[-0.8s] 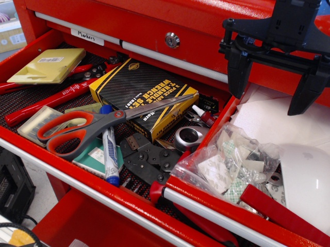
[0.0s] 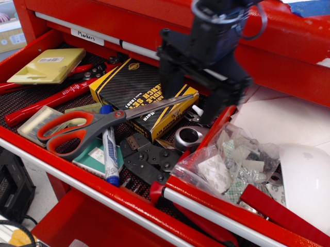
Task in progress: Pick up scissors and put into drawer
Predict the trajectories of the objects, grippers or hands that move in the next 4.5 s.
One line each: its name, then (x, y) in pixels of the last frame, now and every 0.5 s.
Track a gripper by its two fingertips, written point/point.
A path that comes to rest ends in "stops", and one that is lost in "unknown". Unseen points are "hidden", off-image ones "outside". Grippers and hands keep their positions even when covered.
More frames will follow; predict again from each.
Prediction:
orange and grey scissors: (101, 123) (101, 123) (101, 123) (101, 123) (102, 123) (95, 96) (119, 55) (216, 60) (247, 109) (244, 156)
black robot gripper: (168, 98)/(204, 123) (123, 102)/(150, 130) (107, 107)/(128, 134) (111, 115)/(125, 136) (113, 114)/(123, 129) (111, 89)/(117, 102) (144, 51)/(146, 67) (236, 52)/(239, 72) (260, 95)/(268, 120) (253, 125)/(270, 157)

